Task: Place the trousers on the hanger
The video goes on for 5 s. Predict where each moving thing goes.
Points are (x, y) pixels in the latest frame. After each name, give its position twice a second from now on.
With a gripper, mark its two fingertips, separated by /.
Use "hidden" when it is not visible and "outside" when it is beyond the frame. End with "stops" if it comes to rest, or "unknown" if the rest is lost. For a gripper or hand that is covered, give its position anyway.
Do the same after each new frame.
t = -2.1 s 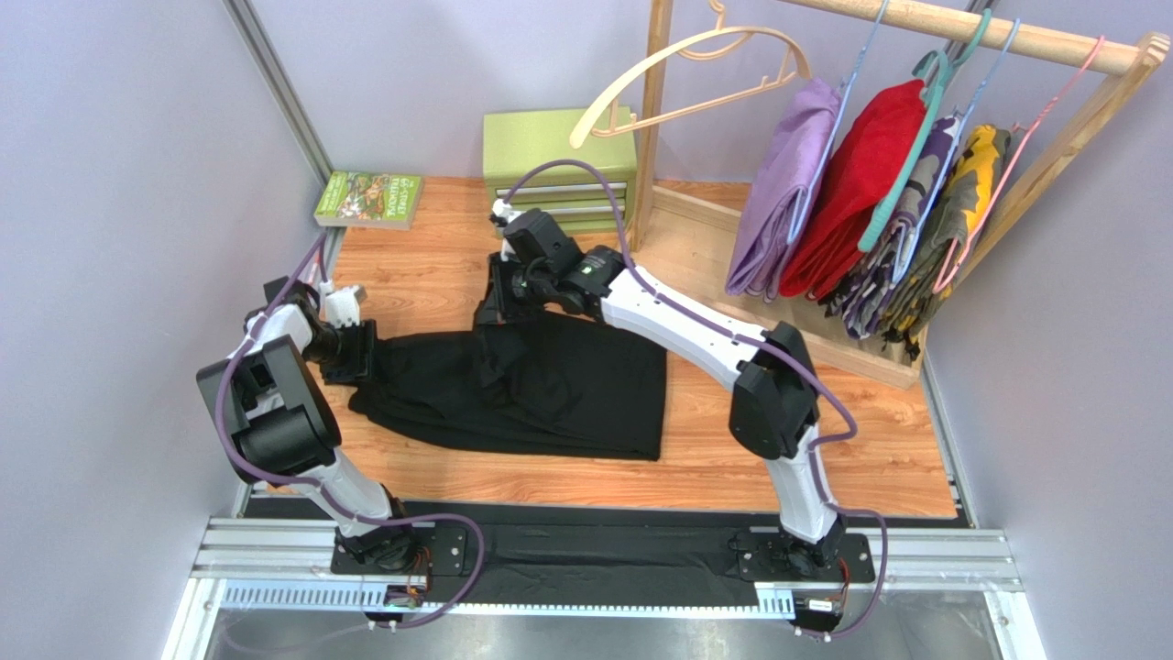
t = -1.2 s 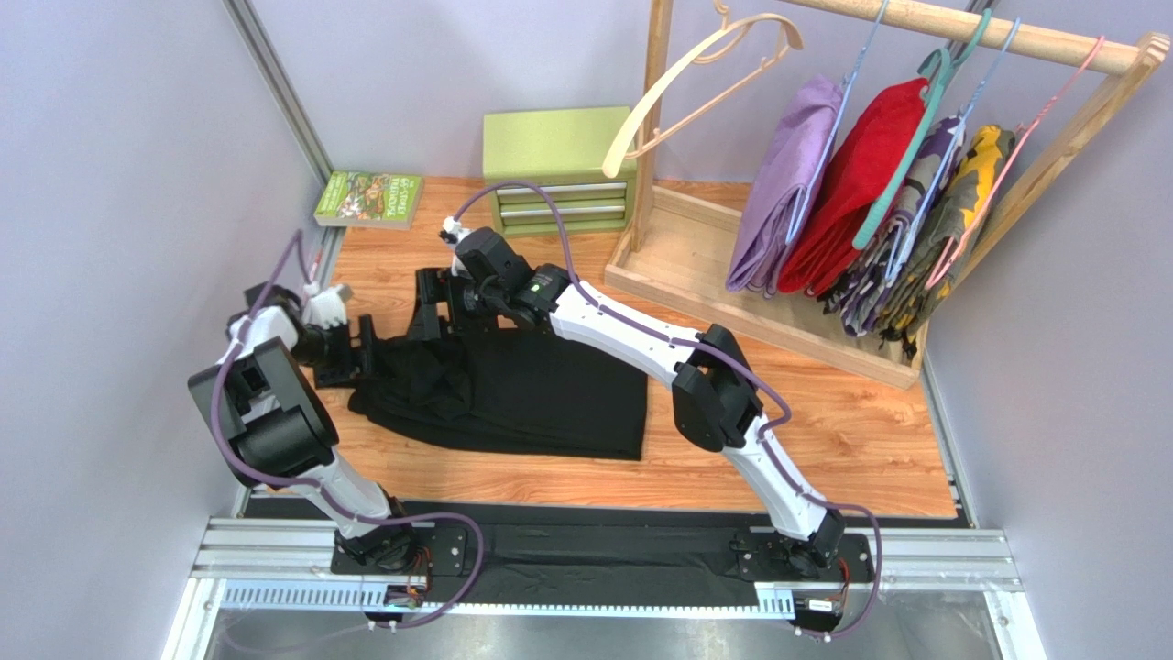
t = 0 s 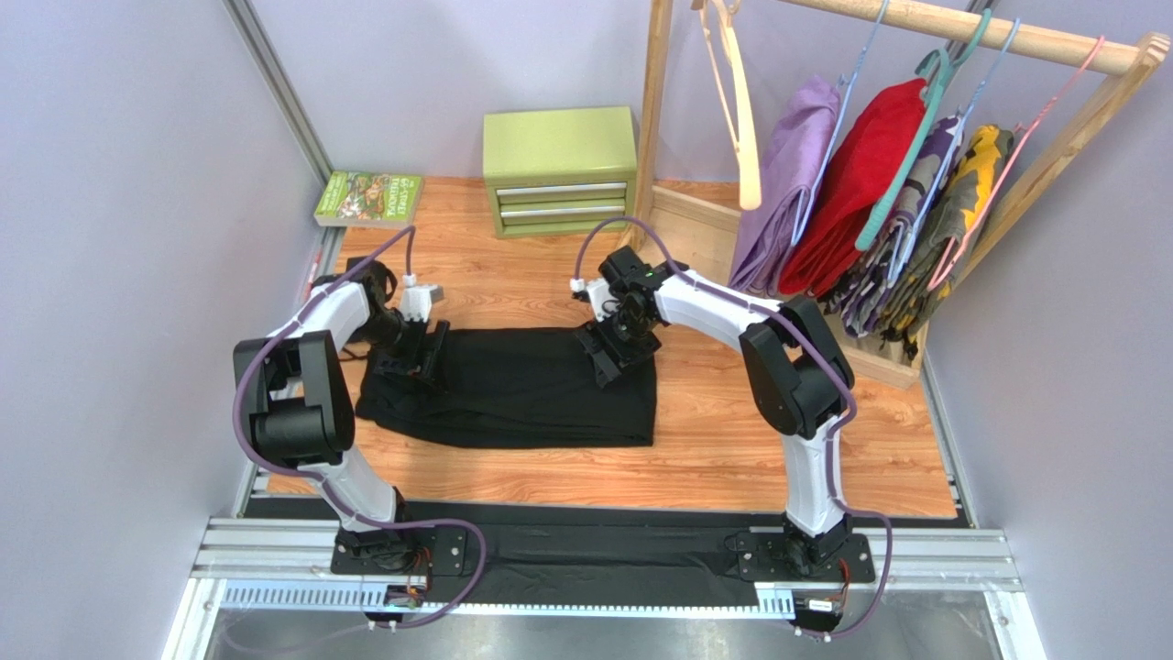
black trousers: (510, 387) (541, 379) stops
beige hanger: (731, 88) (726, 92) (735, 90) (733, 88) (729, 88) (737, 91) (748, 145) (714, 242) (621, 295) (585, 284) (573, 297)
robot's left gripper: (415, 385)/(447, 388) (412, 334)/(452, 344) (419, 286)/(460, 315) (424, 281)/(463, 303) (420, 278)/(460, 302) (419, 275)/(460, 298) (419, 274)/(459, 297) (432, 289)/(468, 311) (491, 299)/(519, 314) (520, 276)/(539, 269) (516, 307)/(516, 307)
robot's right gripper: (605, 387)/(632, 370) (637, 381)/(669, 355) (668, 297)/(706, 240) (727, 103)/(797, 90) (741, 109)/(772, 105) (756, 99)/(764, 98) (778, 152)/(787, 150) (765, 286)/(773, 283) (657, 331)/(662, 325) (609, 316)/(612, 311) (607, 357)/(620, 328)

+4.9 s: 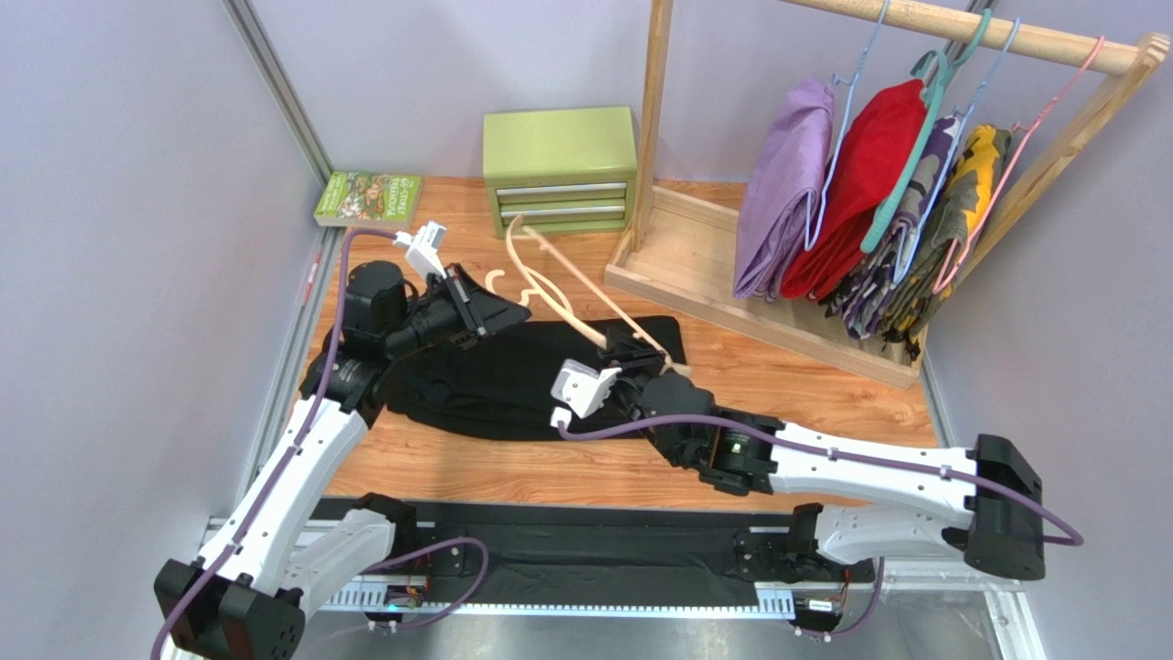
black trousers: (541, 379) (541, 379) (541, 379) (541, 379) (541, 379) (553, 378) (515, 379) (500, 379) stops
beige hanger: (577, 297) (552, 297) (559, 331) (531, 355) (524, 363) (515, 372) (519, 374) (513, 370) (517, 365) stops
robot's left gripper: (526, 308)/(526, 308) (504, 333)/(504, 333) (502, 345)/(502, 345) (486, 348)/(486, 348) (479, 356)/(479, 356) (471, 362)/(471, 362) (476, 362)/(476, 362) (470, 358)/(470, 358) (472, 355)/(472, 355) stops
robot's right gripper: (605, 342)/(611, 331) (657, 419)/(682, 361) (667, 388)/(704, 369) (668, 403)/(705, 398) (662, 397)/(663, 397) (676, 380)/(676, 380) (583, 345)/(583, 345) (500, 383)/(518, 381) (529, 338)/(538, 337) (528, 390)/(528, 390) (527, 386)/(529, 385)

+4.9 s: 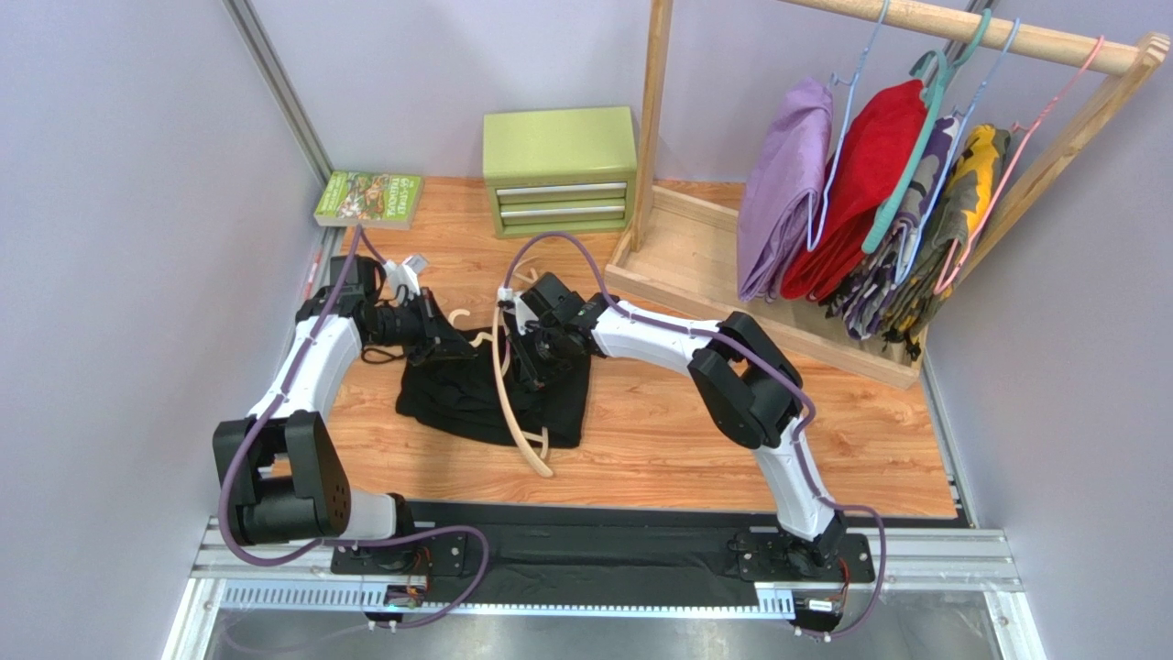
robot's left gripper: (476, 351)/(476, 351) (477, 350)/(477, 350) (479, 350)/(479, 350) (478, 348)/(478, 348) (477, 348)/(477, 348) (475, 350)/(475, 350) (475, 348)/(475, 348) (470, 341)/(474, 337) (458, 351)/(467, 341) (480, 361)/(498, 350) (498, 367)/(513, 360)
robot's right gripper: (523, 393)/(527, 391) (538, 329)/(539, 329) (518, 335)/(518, 335) (520, 327)/(524, 325) (521, 408)/(522, 408) (521, 383)/(533, 377) (496, 387)/(517, 381) (497, 386)/(498, 386) (513, 375)/(513, 375) (511, 366)/(511, 366) (512, 365)/(512, 365)

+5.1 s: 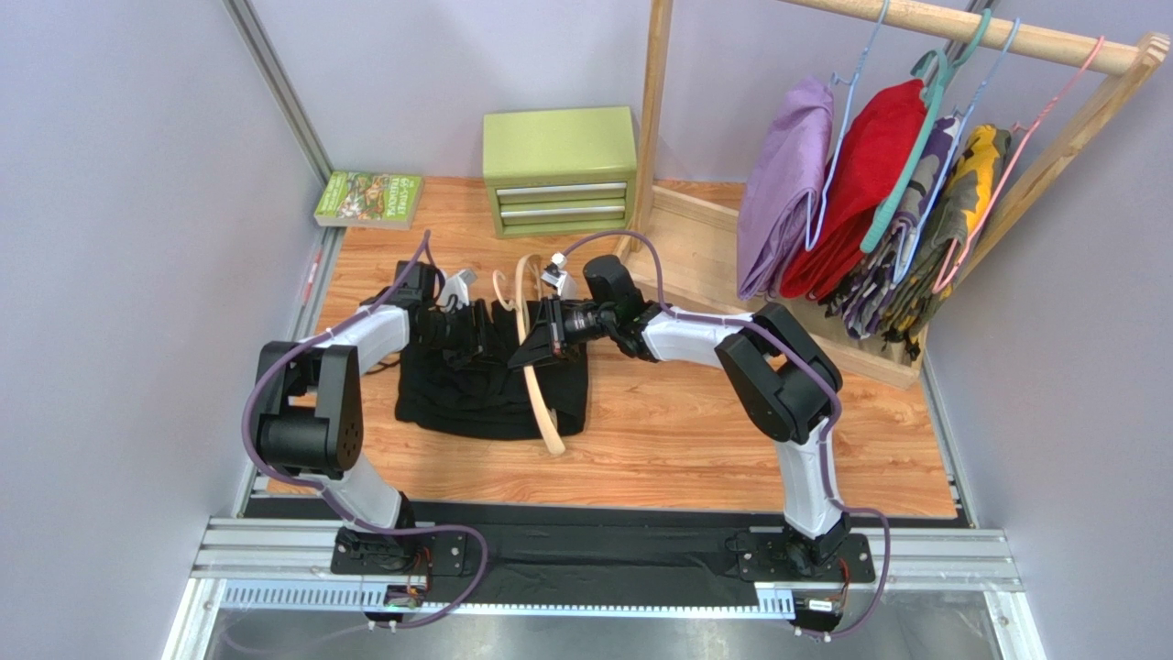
black trousers: (495, 374) (493, 370) (461, 359) (451, 358) (451, 367) (453, 370) (496, 352) (614, 341) (660, 268) (693, 202) (702, 169)
beige hanger: (533, 346) (535, 341) (527, 343) (518, 351) (517, 348) (526, 342) (547, 317) (620, 310) (674, 202) (698, 108) (701, 77)
robot's left gripper: (501, 366)/(514, 361) (506, 353)/(506, 353) (470, 322)/(470, 322) (443, 311)/(443, 311) (389, 363)/(389, 363) (392, 397)/(401, 394) (376, 339)/(418, 344) (379, 308)/(423, 319) (388, 300)/(427, 303) (392, 303)/(431, 308) (395, 307)/(432, 310)
robot's right gripper: (512, 364)/(513, 365) (515, 358)/(515, 359) (508, 341)/(508, 342) (501, 355)/(501, 356) (504, 354)/(504, 354) (510, 349)/(510, 349) (531, 323)/(531, 323) (591, 330)/(592, 330) (648, 231)/(649, 231) (673, 98)/(674, 99) (689, 49)/(689, 49)

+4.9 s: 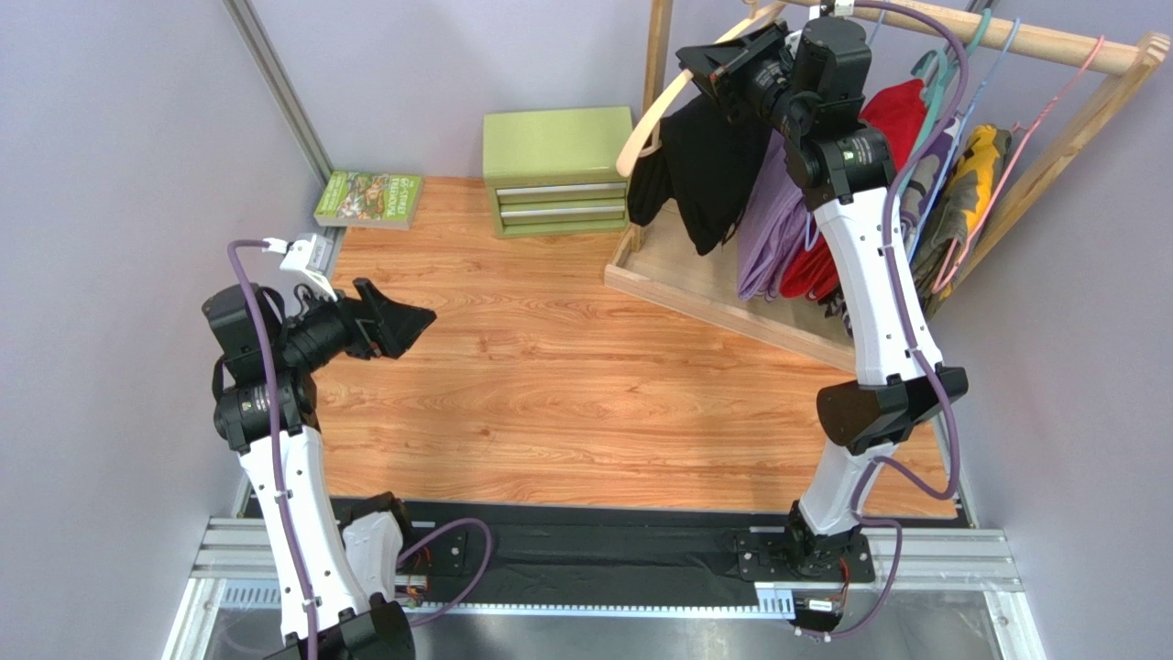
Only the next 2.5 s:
robot's left gripper: (395, 307)/(432, 311) (395, 307)/(432, 309) (395, 308)/(432, 311) (389, 311)/(428, 314) (423, 332)/(463, 354) (443, 374)/(482, 396)
robot's right gripper: (688, 56)/(688, 56) (684, 60)/(684, 60) (678, 47)/(703, 85) (689, 123)/(735, 144) (694, 334)/(736, 309) (698, 406)/(737, 379)

